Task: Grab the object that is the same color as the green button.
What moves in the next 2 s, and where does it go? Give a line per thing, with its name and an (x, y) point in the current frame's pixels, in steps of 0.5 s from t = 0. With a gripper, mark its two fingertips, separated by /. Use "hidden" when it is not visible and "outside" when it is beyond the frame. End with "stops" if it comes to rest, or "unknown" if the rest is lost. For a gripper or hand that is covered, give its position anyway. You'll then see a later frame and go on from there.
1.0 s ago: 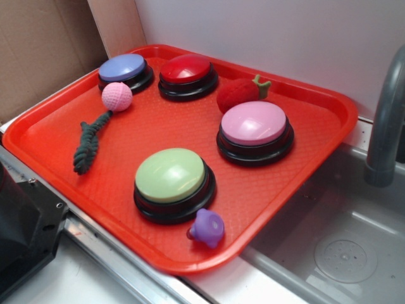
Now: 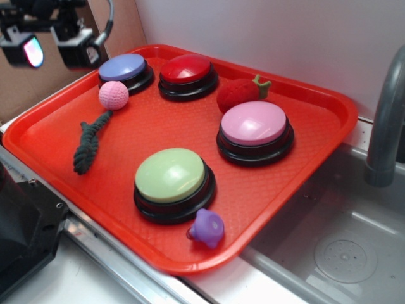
dark green rope toy: (89, 142) (89, 142) (89, 142) (91, 132) (95, 116)
robot's right gripper: (44, 73)/(89, 73) (49, 133)/(94, 134) (64, 156)/(108, 159) (78, 165)/(113, 170) (89, 133)/(107, 135)

